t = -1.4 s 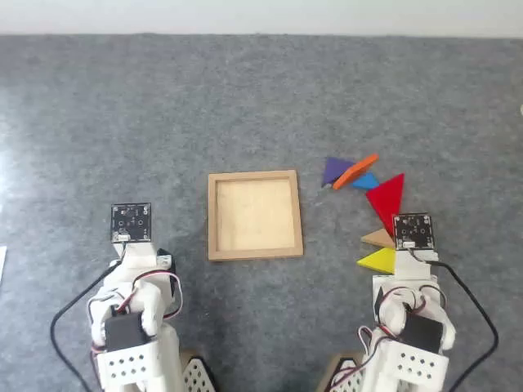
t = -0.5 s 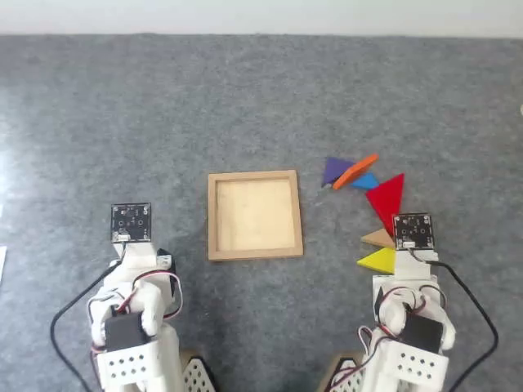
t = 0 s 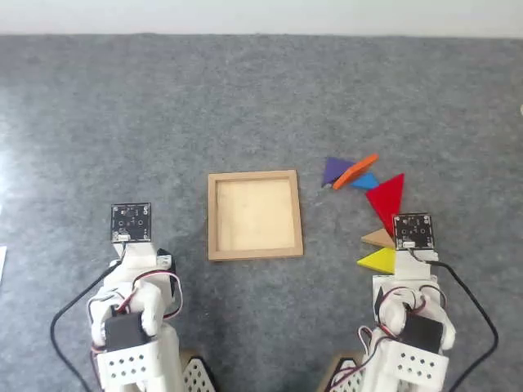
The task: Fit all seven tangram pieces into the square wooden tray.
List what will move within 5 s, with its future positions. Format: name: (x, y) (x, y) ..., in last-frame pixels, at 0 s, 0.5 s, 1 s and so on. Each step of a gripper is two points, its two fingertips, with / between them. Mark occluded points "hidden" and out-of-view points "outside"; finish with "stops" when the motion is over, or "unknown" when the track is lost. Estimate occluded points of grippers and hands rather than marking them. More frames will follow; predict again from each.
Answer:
large red triangle: (388, 201) (388, 201) (388, 201) (388, 201) (388, 201) (388, 201) (388, 201) (388, 201) (388, 201) (394, 196) (399, 191)
right gripper: (397, 261)/(406, 261) (383, 262)/(391, 261) (368, 263)/(377, 260) (369, 257)/(377, 254) (380, 238)/(390, 234) (375, 210)/(387, 203) (372, 198)/(391, 187) (373, 207)/(395, 191) (378, 208)/(400, 191) (385, 203)/(406, 188) (392, 197)/(411, 185)

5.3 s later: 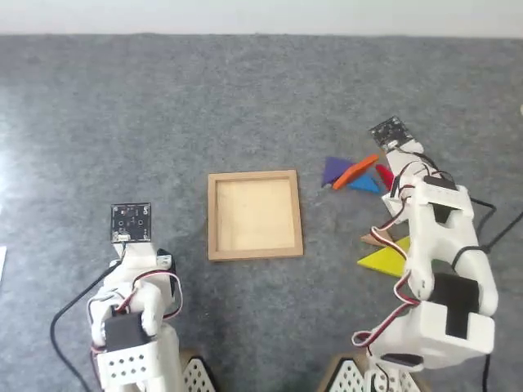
large red triangle: (403, 189) (332, 191) (260, 193) (241, 205) (236, 212) (234, 214) (234, 214) (234, 214) (234, 214) (229, 215) (223, 217)
right gripper: (395, 194)/(414, 184) (326, 197)/(345, 186) (256, 199)/(275, 189) (237, 207)/(258, 202) (233, 212)/(255, 210) (235, 211)/(257, 208) (250, 206)/(269, 204) (261, 206)/(275, 204) (258, 206)/(270, 204) (261, 212)/(271, 210) (260, 210)/(271, 208)

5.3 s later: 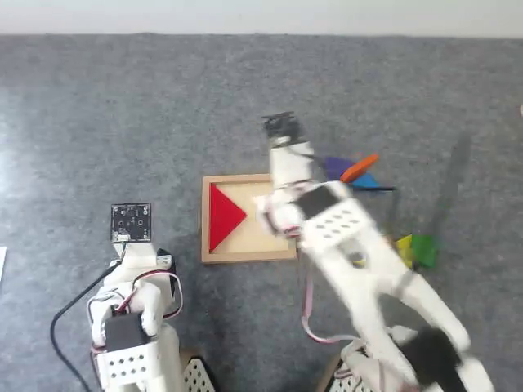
large yellow triangle: (391, 259) (391, 259) (391, 259) (391, 259) (391, 259) (396, 258) (415, 257) (419, 262) (424, 264) (429, 265) (436, 266)
green square piece: (423, 249) (423, 249) (423, 249) hidden hidden hidden hidden (458, 275) hidden hidden hidden
right gripper: (279, 201)/(290, 198) (368, 219)/(378, 212) (385, 246)/(392, 229) (395, 263)/(396, 239) (395, 269)/(397, 241) (400, 267)/(401, 243) (412, 261)/(417, 239) (421, 259)/(424, 235) (428, 263)/(431, 234) (436, 270)/(436, 237) (446, 278)/(445, 240)

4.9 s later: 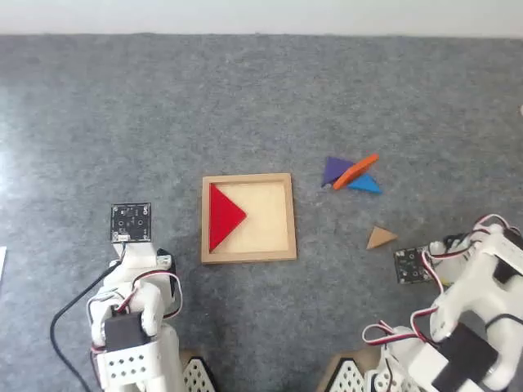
right gripper: (445, 276)/(445, 240) (448, 285)/(447, 238) (437, 279)/(431, 238) (431, 276)/(424, 238) (437, 278)/(431, 233) (440, 281)/(434, 236) (442, 283)/(436, 243) (438, 279)/(434, 250) (438, 278)/(435, 253) (443, 279)/(439, 253) (448, 280)/(443, 254)

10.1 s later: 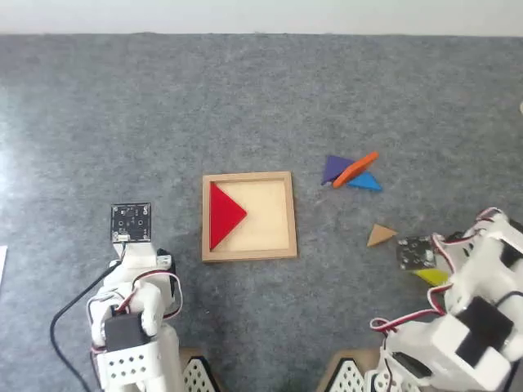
large yellow triangle: (441, 270) (430, 259) (439, 268) (442, 269) (442, 269) (443, 269) (436, 263) (429, 257) (413, 246) hidden hidden
right gripper: (446, 276)/(443, 255) (424, 263)/(425, 243) (440, 273)/(438, 244) (442, 276)/(439, 249) (444, 276)/(440, 252) (444, 275)/(441, 254) (435, 270)/(433, 249) (426, 264)/(424, 243) (392, 249)/(390, 228) (319, 218)/(315, 198) (285, 198)/(281, 179)

